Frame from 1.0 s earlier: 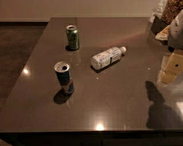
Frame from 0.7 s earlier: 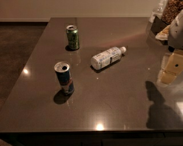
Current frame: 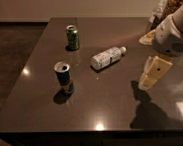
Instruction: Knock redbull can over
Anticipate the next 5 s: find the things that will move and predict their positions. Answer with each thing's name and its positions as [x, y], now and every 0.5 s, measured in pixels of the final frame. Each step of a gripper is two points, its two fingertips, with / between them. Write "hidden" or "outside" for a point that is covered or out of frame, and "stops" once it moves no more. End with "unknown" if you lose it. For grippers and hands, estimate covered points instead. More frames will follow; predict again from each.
blue and silver Red Bull can: [65, 78] [65, 78] [65, 78] [65, 78] [65, 78] [65, 78] [65, 78] [67, 77] [71, 71] [83, 71] [92, 73]
robot gripper with tan fingers: [142, 88]/[140, 41] [118, 92]/[119, 47] [99, 95]/[104, 51] [81, 97]/[90, 55] [67, 99]/[79, 56] [56, 98]/[69, 58] [53, 87]/[64, 60] [54, 77]/[63, 60] [59, 71]/[67, 53] [71, 74]/[76, 55] [82, 78]/[84, 60]

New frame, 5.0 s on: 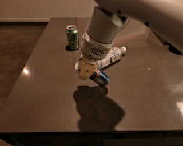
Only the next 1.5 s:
blue and silver Red Bull can: [92, 73] [96, 76] [96, 78] [96, 80]
robot gripper with tan fingers: [82, 78]/[84, 60] [86, 82]/[87, 64] [87, 86]/[88, 69] [87, 89]/[87, 72]

